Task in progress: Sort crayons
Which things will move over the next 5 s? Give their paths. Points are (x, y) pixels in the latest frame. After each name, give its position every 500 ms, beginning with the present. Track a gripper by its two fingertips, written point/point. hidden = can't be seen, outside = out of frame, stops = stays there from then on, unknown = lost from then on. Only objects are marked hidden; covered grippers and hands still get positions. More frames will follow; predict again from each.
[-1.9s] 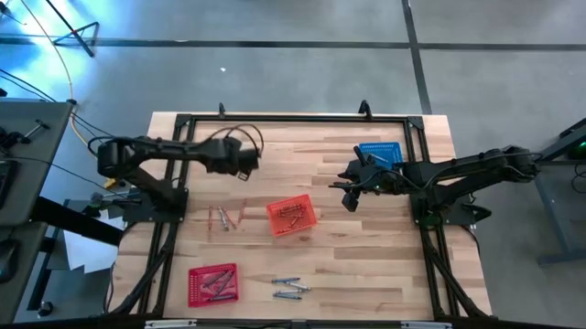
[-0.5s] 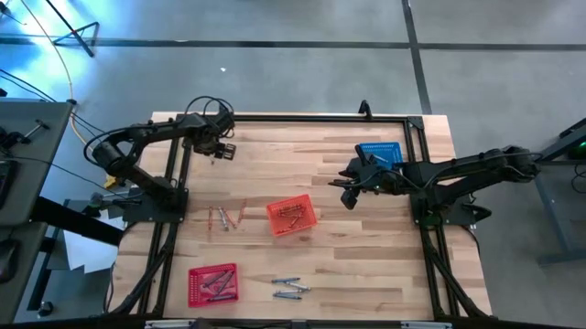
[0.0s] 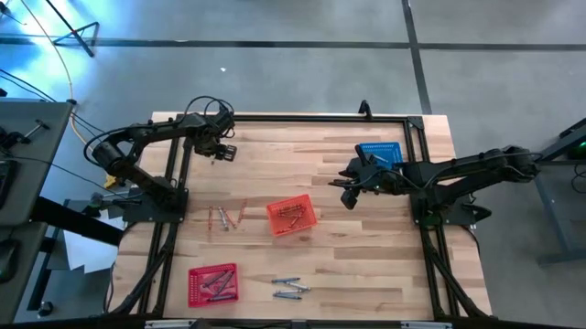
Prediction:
blue-gray crayon: (213, 156) (213, 156) (213, 156) (213, 156) (216, 157) (218, 158) hidden (270, 154) (278, 169) (286, 183) (287, 182)
robot's left gripper: (209, 155)/(217, 157) (208, 157)/(217, 159) (210, 156)/(219, 158) (210, 156)/(217, 158) (214, 158)/(214, 158) (218, 158)/(218, 158) (242, 153)/(242, 153) (272, 167)/(272, 167) (288, 197)/(288, 197) (286, 192)/(286, 192) (287, 186)/(287, 186)

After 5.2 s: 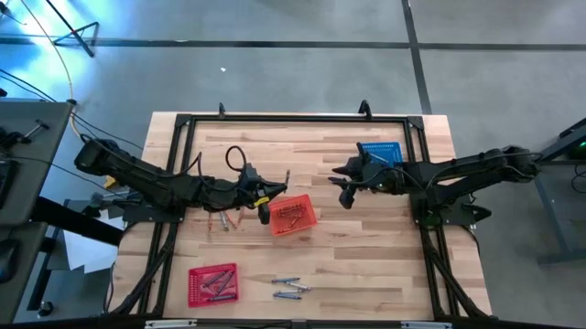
blue-gray crayon: (287, 180) (287, 181) (288, 186) (288, 186) (291, 186) (294, 185) (304, 185) (307, 185) hidden hidden hidden
robot's left gripper: (287, 186)/(287, 186) (287, 187)/(287, 187) (287, 191)/(287, 191) (287, 192)/(287, 192) (291, 193)/(291, 193) (293, 189)/(293, 189) (305, 190)/(305, 190) (306, 188)/(306, 188) (307, 189)/(307, 190) (306, 189)/(309, 198) (300, 188)/(304, 196)
robot's right gripper: (329, 178)/(332, 171) (327, 175)/(330, 168) (326, 171)/(330, 165) (317, 168)/(319, 161) (305, 179)/(306, 172) (305, 185)/(305, 175) (304, 186)/(304, 176) (304, 187)/(304, 178) (304, 183)/(304, 182) (314, 173)/(314, 173) (380, 156)/(380, 156)

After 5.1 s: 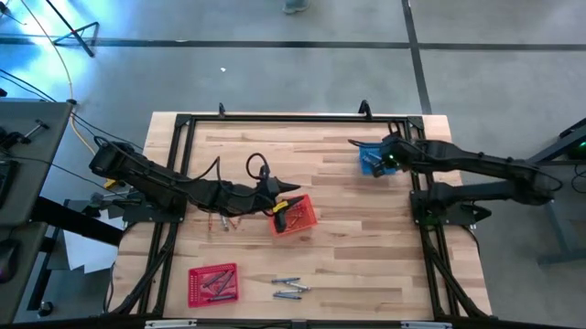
robot's left gripper: (301, 187)/(304, 196) (301, 187)/(304, 196) (301, 187)/(304, 196) (300, 188)/(303, 197) (285, 207)/(287, 215) (240, 225)/(244, 231) (236, 214)/(242, 219) (240, 210)/(246, 214) (239, 209)/(244, 213) (239, 214)/(242, 217) (241, 216)/(241, 216)
robot's right gripper: (383, 154)/(383, 154) (384, 151)/(384, 151) (378, 156)/(381, 154) (377, 157)/(383, 152) (340, 173)/(343, 167) (337, 209)/(339, 200) (339, 216)/(341, 207) (340, 213)/(343, 204) stops

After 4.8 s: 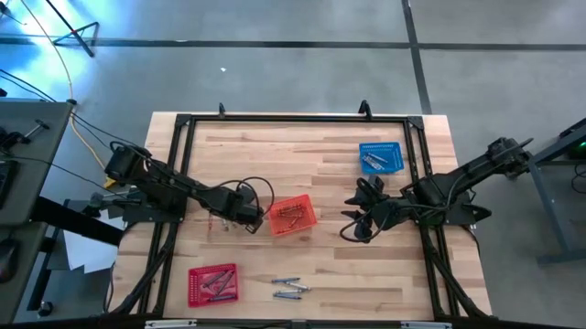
light orange crayon: hidden hidden (285, 198) (289, 203) (293, 207) (294, 209) (294, 210) (295, 210) (294, 210) (296, 203) (293, 205)
robot's left gripper: (240, 216)/(240, 216) (247, 212)/(247, 212) (284, 198)/(284, 198) (290, 206)/(290, 206) (292, 208)/(292, 208) (294, 209)/(294, 209) (294, 211)/(294, 211) (296, 211)/(296, 211) (296, 211)/(296, 211) (295, 209)/(298, 216) (271, 201)/(277, 209)
robot's right gripper: (342, 212)/(345, 204) (342, 205)/(345, 197) (320, 203)/(324, 194) (300, 217)/(302, 207) (298, 217)/(299, 206) (295, 217)/(297, 207) (293, 212)/(295, 202) (293, 214)/(293, 207) (293, 210)/(293, 209) (293, 206)/(293, 206) (300, 189)/(300, 189)

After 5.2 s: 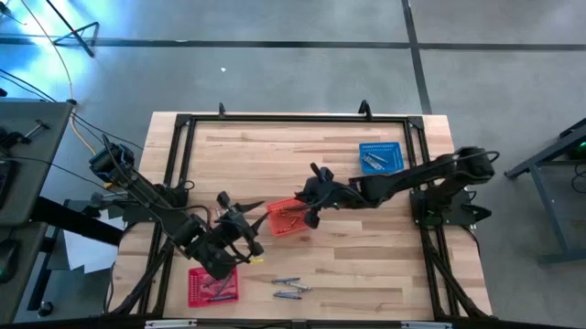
light orange crayon: (290, 209) (289, 220) stops
robot's left gripper: (265, 201)/(271, 210) (263, 201)/(269, 209) (263, 200)/(269, 208) (264, 200)/(270, 208) (264, 207)/(268, 215) (232, 218)/(238, 224) (205, 222)/(212, 225) (204, 216)/(211, 219) (207, 211)/(214, 213) (207, 212)/(214, 214) (208, 216)/(213, 217)
robot's right gripper: (297, 195)/(297, 195) (292, 206)/(292, 206) (297, 212)/(297, 212) (293, 217)/(294, 212) (295, 216)/(295, 209) (321, 218)/(320, 209) (331, 211)/(332, 201) stops

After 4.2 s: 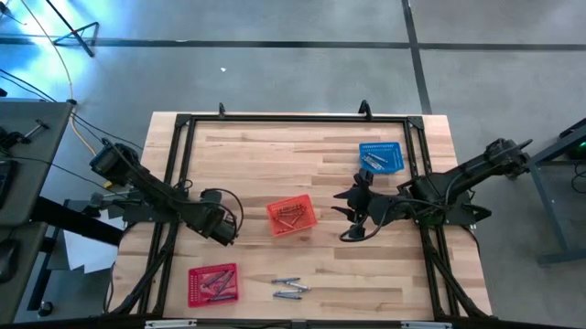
robot's left gripper: (207, 210)/(215, 213) (207, 214)/(213, 216) (209, 217)/(212, 218) (209, 217)/(209, 217) (242, 209)/(242, 209) (287, 202)/(287, 202) (289, 208)/(289, 208) (288, 213)/(289, 215) (292, 213)/(295, 217) (246, 217)/(249, 220) (216, 228)/(220, 231)

